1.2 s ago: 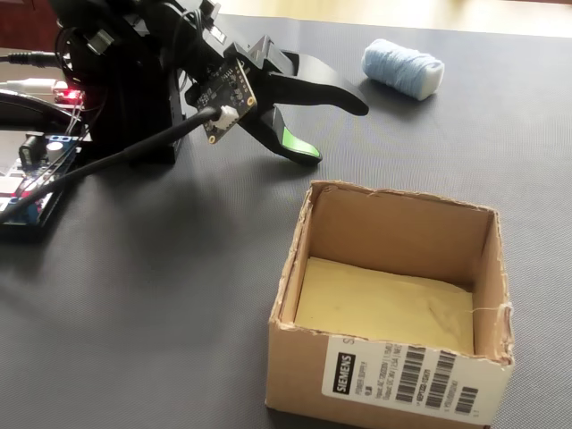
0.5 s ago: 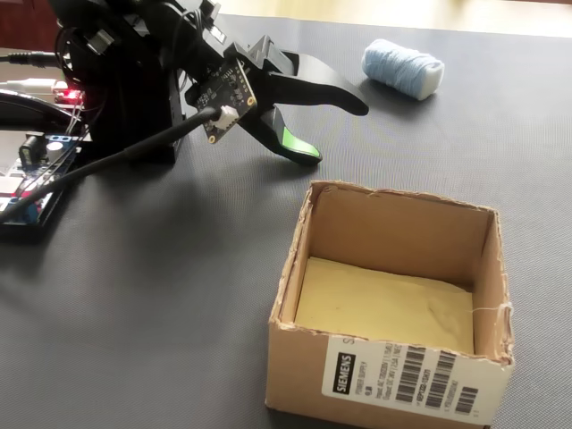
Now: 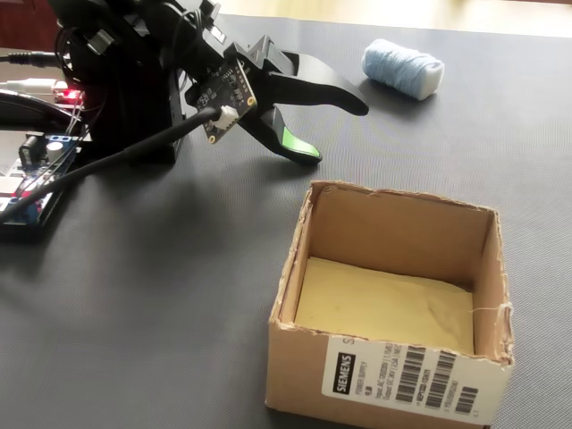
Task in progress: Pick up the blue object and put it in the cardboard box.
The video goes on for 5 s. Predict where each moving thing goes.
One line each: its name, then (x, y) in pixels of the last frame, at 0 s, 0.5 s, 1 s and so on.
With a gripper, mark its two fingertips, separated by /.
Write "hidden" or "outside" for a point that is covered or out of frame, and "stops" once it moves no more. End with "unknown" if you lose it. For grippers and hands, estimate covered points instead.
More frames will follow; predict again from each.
light blue yarn spool: (403, 69) (403, 69) (403, 69) (403, 69) (403, 69) (403, 69) (403, 69) (403, 69) (403, 69) (406, 69) (416, 70)
black robot gripper: (366, 111)/(319, 159) (366, 111)/(319, 159) (366, 111)/(319, 159) (366, 111)/(319, 159) (365, 107)/(319, 156) (360, 90)/(318, 141) (346, 63)/(309, 118) (364, 39)/(325, 92) (392, 25)/(350, 73) (418, 46)/(376, 84) (424, 51)/(392, 83)

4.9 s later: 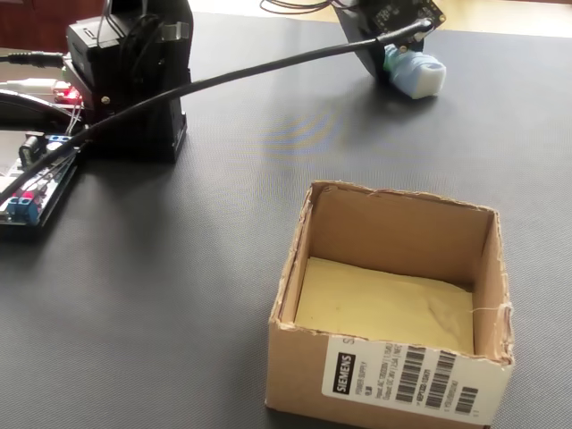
light blue yarn spool: (412, 69) (431, 70) (445, 62) (446, 76) (395, 129) (407, 265) (413, 297) stops
black robot gripper: (420, 51)/(387, 82) (439, 48)/(410, 82) (458, 37)/(425, 73) (468, 46)/(427, 90) (422, 109)/(387, 149) (410, 132)/(381, 177) (433, 82)/(395, 143) (412, 70)/(370, 132) (375, 93)/(331, 146) (366, 105)/(320, 155) (366, 105)/(320, 155)

